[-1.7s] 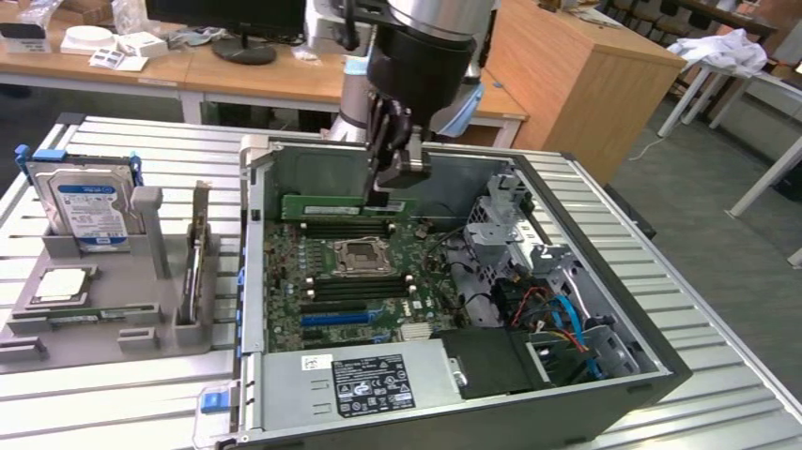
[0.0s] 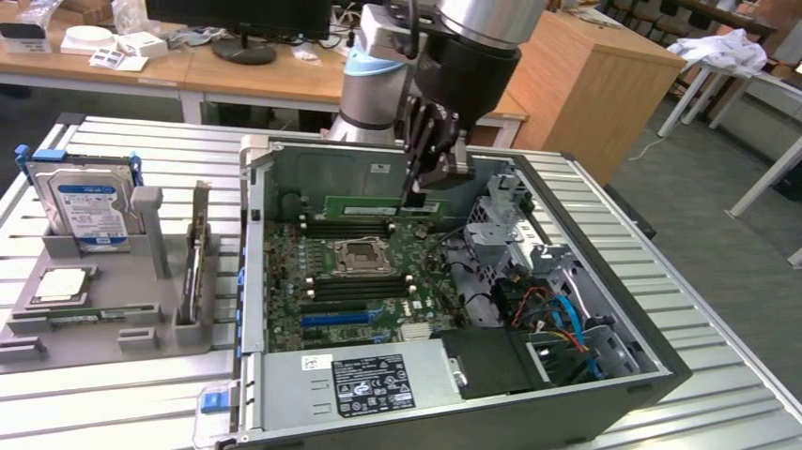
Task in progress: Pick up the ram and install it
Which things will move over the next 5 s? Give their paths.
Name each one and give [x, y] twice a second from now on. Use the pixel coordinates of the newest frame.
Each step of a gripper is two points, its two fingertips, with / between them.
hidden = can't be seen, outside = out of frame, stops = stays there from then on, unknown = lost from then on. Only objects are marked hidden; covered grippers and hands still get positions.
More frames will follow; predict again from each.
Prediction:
green RAM stick: [387, 209] [391, 209] [391, 207] [389, 203] [387, 198] [385, 192] [383, 187] [381, 184] [380, 186] [379, 191] [378, 197]
gripper: [410, 202]/[411, 203] [415, 202]/[415, 203] [414, 201]/[415, 202] [412, 196]/[413, 197] [410, 190]/[410, 192] [407, 185]/[407, 186] [404, 179]/[405, 180] [403, 177]/[404, 178] [403, 179]/[403, 180] [401, 185]/[401, 186] [399, 191]/[399, 192]

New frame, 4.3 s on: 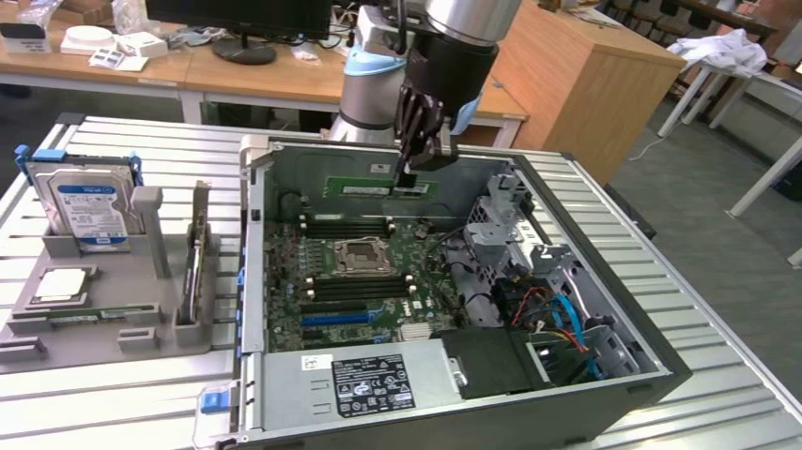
green RAM stick: [380, 189] [378, 194] [377, 200] [376, 203] [377, 204] [381, 205] [382, 205] [382, 205] [382, 206] [382, 208] [381, 213]
gripper: [401, 182]/[402, 184] [400, 188]/[400, 189] [398, 194]/[399, 195] [397, 197]/[397, 198] [397, 198]/[398, 199] [401, 198]/[401, 199] [403, 198]/[403, 199] [403, 198]/[403, 199] [403, 198]/[403, 199] [402, 202]/[402, 203] [401, 207]/[401, 208]

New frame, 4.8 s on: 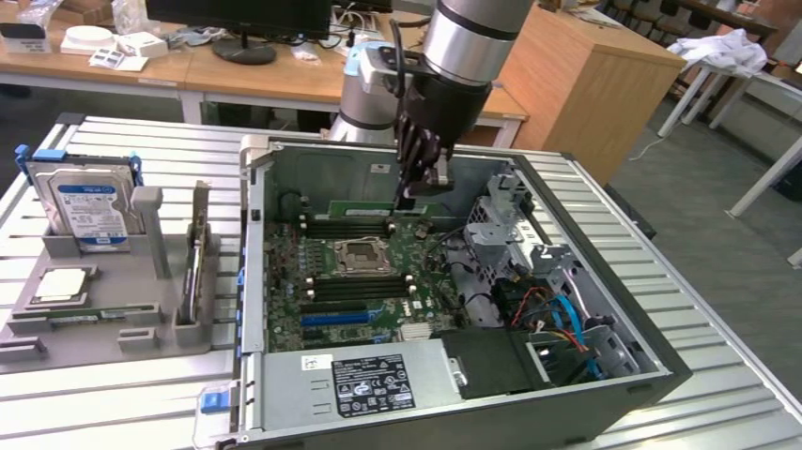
green RAM stick: [381, 211] [381, 217] [380, 221] [380, 224] [380, 225] [379, 226] [378, 228] [377, 233] [376, 237] stops
gripper: [401, 205]/[402, 206] [401, 210]/[401, 211] [400, 215]/[400, 216] [399, 217]/[399, 219] [399, 218]/[399, 219] [399, 218]/[400, 219] [399, 222]/[399, 223] [398, 227]/[398, 228] [397, 231]/[398, 232] stops

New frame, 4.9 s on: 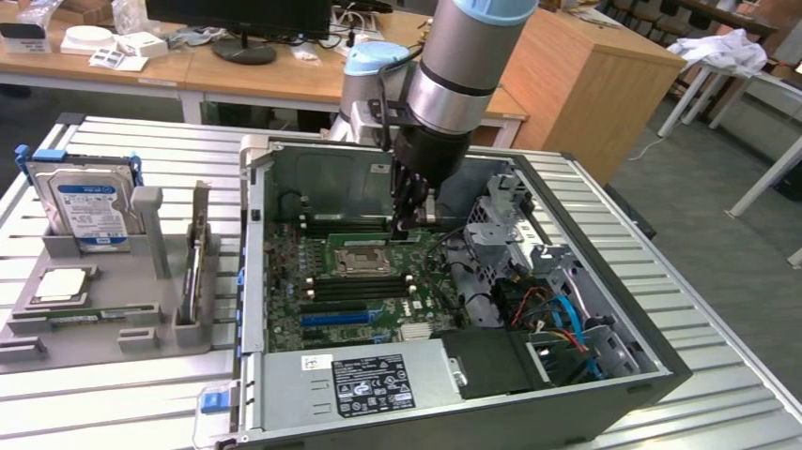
green RAM stick: [376, 241] [376, 241] [376, 242] [375, 242] [374, 244] [373, 247] [372, 250] [370, 252] [369, 255] stops
gripper: [396, 236]/[396, 237] [396, 236]/[397, 237] [396, 237]/[396, 238] [395, 238]/[396, 239] [395, 238]/[395, 239] [393, 242]/[393, 243] [391, 245]/[392, 246] [390, 247]/[390, 248] [389, 251]/[389, 252] stops

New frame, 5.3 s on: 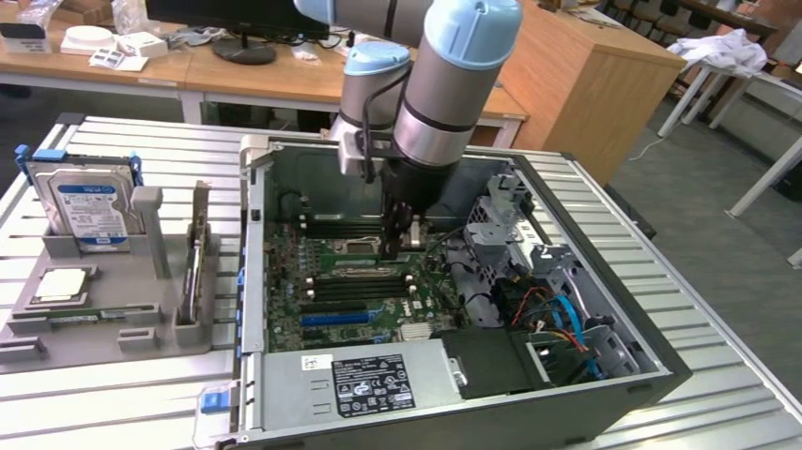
green RAM stick: [367, 261] [367, 263] [366, 264] [366, 265] [366, 266] [366, 267] [365, 270] [365, 273] stops
gripper: [386, 257]/[386, 258] [385, 258]/[385, 260] [385, 259]/[385, 260] [386, 261]/[386, 262] [386, 262]/[386, 263] [386, 264]/[386, 265] [385, 268]/[385, 269] stops

